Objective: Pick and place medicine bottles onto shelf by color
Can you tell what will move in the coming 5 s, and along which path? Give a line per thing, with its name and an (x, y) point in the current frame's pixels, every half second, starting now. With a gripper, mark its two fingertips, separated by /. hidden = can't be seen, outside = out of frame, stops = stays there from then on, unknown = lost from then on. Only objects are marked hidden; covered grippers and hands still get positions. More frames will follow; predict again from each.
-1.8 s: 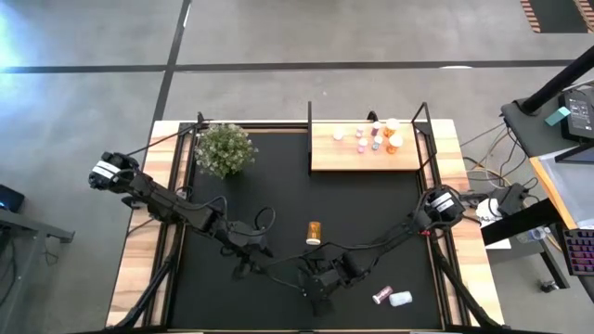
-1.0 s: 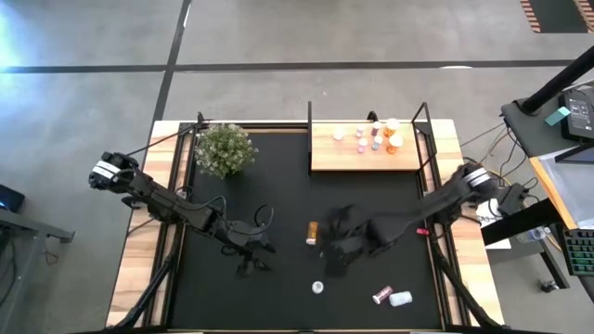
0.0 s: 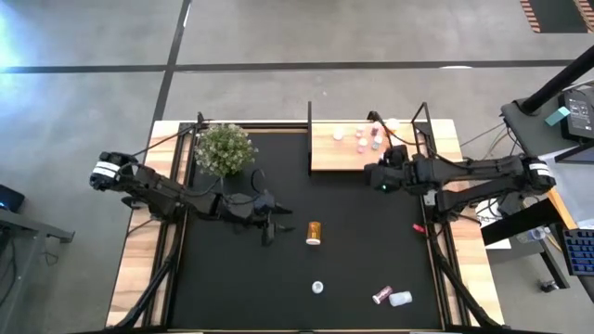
left gripper: (294, 228)/(292, 212) (297, 221)/(294, 205) (299, 217)/(295, 201) (299, 217)/(295, 201) (299, 217)/(295, 201) (299, 217)/(295, 201) (299, 217)/(295, 201) (298, 221)/(295, 206) (296, 227)/(294, 213) (294, 233)/(293, 220) (286, 251)/(290, 238)
right gripper: (371, 168)/(382, 167) (371, 163)/(382, 163) (371, 160)/(383, 160) (371, 159)/(383, 159) (371, 159)/(384, 159) (369, 159)/(387, 159) (369, 158)/(391, 158) (363, 181)/(382, 177) (350, 219)/(363, 210) (337, 258)/(344, 242) (319, 293)/(323, 276)

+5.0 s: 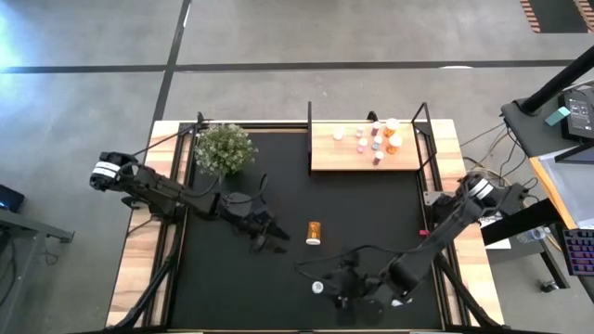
white medicine bottle: (317, 288) (317, 288) (317, 288) (317, 288) (317, 288) (317, 288) (316, 289) (316, 289) (324, 270) (340, 205) hidden
left gripper: (286, 251)/(290, 238) (282, 261)/(287, 248) (285, 257)/(287, 244) (286, 255)/(288, 243) (287, 254)/(289, 242) (287, 254)/(289, 242) (287, 254)/(289, 242) (287, 254)/(289, 242) (287, 254)/(289, 242) (288, 250)/(289, 238) (298, 208)/(294, 198)
right gripper: (319, 293)/(323, 276) (316, 289)/(321, 270) (323, 297)/(327, 277) (321, 295)/(325, 275) (319, 294)/(323, 273) (316, 293)/(320, 274) (311, 295)/(314, 281) (311, 293)/(314, 283) (319, 276)/(323, 265) (333, 210)/(343, 202) (334, 179)/(345, 175)

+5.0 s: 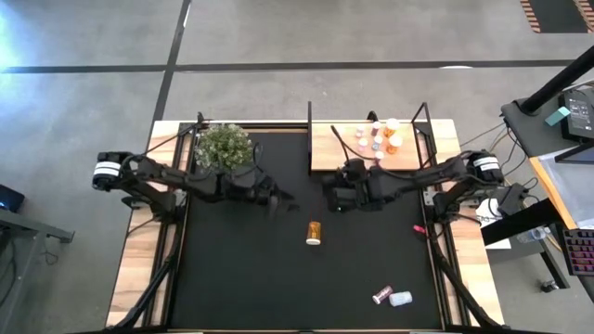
left gripper: (298, 208)/(294, 198) (297, 177)/(293, 170) (297, 176)/(293, 169) (295, 173)/(291, 166) (295, 173)/(291, 166) (295, 173)/(291, 166) (295, 173)/(291, 167) (294, 176)/(291, 170) (292, 179)/(291, 174) (291, 183)/(291, 178) (290, 188)/(291, 183)
right gripper: (334, 179)/(345, 175) (335, 160)/(346, 159) (335, 149)/(346, 149) (333, 149)/(345, 149) (333, 148)/(345, 148) (331, 148)/(348, 148) (329, 141)/(349, 141) (338, 157)/(357, 154) (354, 192)/(370, 184) (369, 226)/(383, 214) (372, 254)/(384, 241)

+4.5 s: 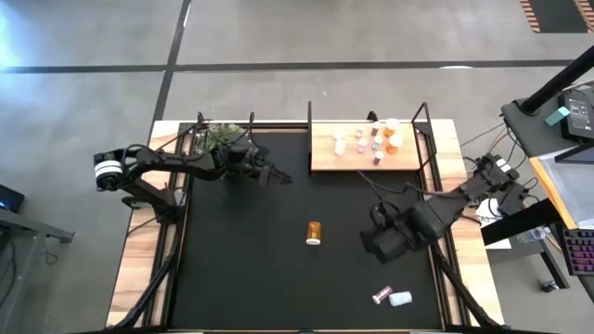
pink bottle with white cap: (382, 294) hidden hidden hidden hidden hidden hidden (340, 229) (315, 191) (309, 175) (306, 173)
left gripper: (291, 183)/(291, 178) (290, 188)/(291, 183) (289, 193)/(291, 188) (288, 197)/(291, 193) (291, 200)/(293, 195) (293, 198)/(294, 195) (294, 202)/(297, 197) (296, 206)/(304, 194) (301, 200)/(309, 182) (305, 190)/(307, 171) (307, 184)/(307, 170)
right gripper: (369, 226)/(383, 214) (372, 254)/(384, 241) (375, 282)/(384, 267) (378, 304)/(384, 288) (380, 302)/(380, 288) (383, 298)/(378, 289) (374, 284)/(373, 275) (338, 236)/(346, 229) (313, 198)/(322, 192) (307, 183)/(315, 177) (303, 181)/(312, 175)

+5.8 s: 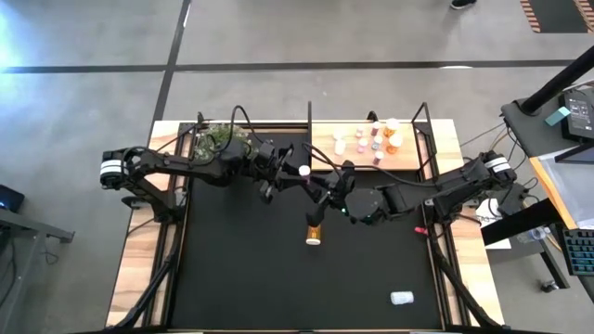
pink bottle with white cap: (304, 174) (305, 181) (306, 199) (304, 212) (304, 211) (304, 211) (304, 211) (305, 210) (315, 206) hidden hidden
left gripper: (309, 181)/(308, 173) (309, 187)/(309, 180) (307, 204)/(309, 199) (304, 218)/(307, 212) (304, 217)/(307, 211) (304, 216)/(307, 211) (304, 216)/(307, 210) (305, 216)/(308, 209) (305, 217)/(310, 207) (307, 217)/(311, 206) (308, 211)/(312, 202)
right gripper: (301, 184)/(313, 175) (311, 185)/(320, 171) (314, 201)/(324, 187) (309, 214)/(319, 198) (300, 214)/(311, 200) (301, 212)/(309, 204) (301, 212)/(309, 205) (301, 212)/(309, 205) (311, 208)/(319, 201) (336, 195)/(345, 189) (351, 170)/(360, 166)

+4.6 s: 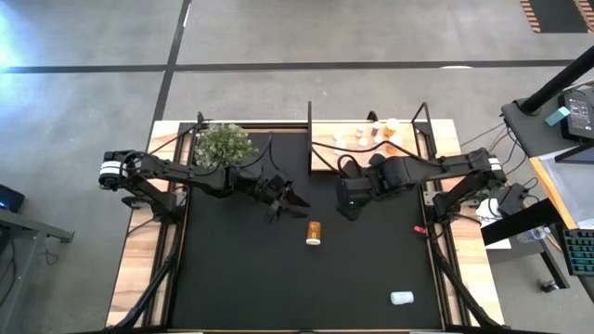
left gripper: (307, 216)/(311, 206) (308, 209)/(312, 201) (307, 185)/(310, 176) (305, 171)/(306, 163) (305, 170)/(306, 161) (305, 170)/(306, 161) (305, 170)/(306, 161) (305, 170)/(306, 161) (306, 169)/(307, 161) (305, 172)/(307, 164) (302, 202)/(307, 195)
right gripper: (341, 191)/(350, 186) (353, 165)/(363, 161) (357, 159)/(367, 155) (356, 161)/(367, 157) (356, 161)/(367, 157) (356, 161)/(368, 156) (354, 160)/(369, 154) (353, 157)/(369, 150) (357, 155)/(374, 148) (362, 193)/(376, 183) (370, 236)/(384, 225)

